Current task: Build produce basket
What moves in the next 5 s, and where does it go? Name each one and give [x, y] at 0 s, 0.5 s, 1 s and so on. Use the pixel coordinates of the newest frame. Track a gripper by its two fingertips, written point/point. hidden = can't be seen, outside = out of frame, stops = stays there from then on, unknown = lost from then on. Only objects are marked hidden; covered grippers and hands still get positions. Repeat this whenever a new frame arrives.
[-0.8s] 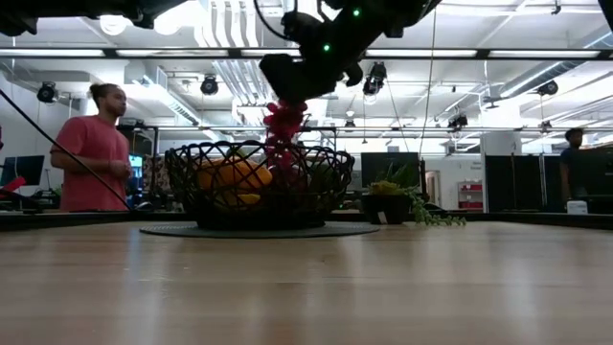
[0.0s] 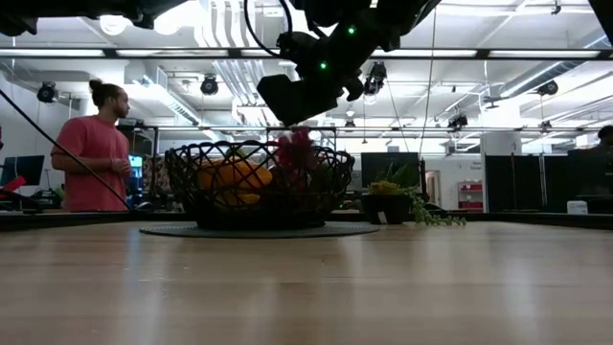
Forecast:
robot's left gripper: outside outside [189, 23]/[189, 23] [149, 46]/[149, 46] [147, 47]/[147, 47] [153, 71]/[153, 71] [156, 84]/[156, 84] [157, 92]/[157, 92] stops
robot's right gripper: [287, 123]/[293, 121] [281, 120]/[295, 115] [304, 88]/[310, 86] [382, 75]/[383, 75] [426, 80]/[427, 81] [447, 49]/[447, 50] [465, 57]/[467, 59] [464, 74]/[464, 75] [471, 112]/[470, 113] [468, 118]/[468, 119] [468, 123]/[467, 124]

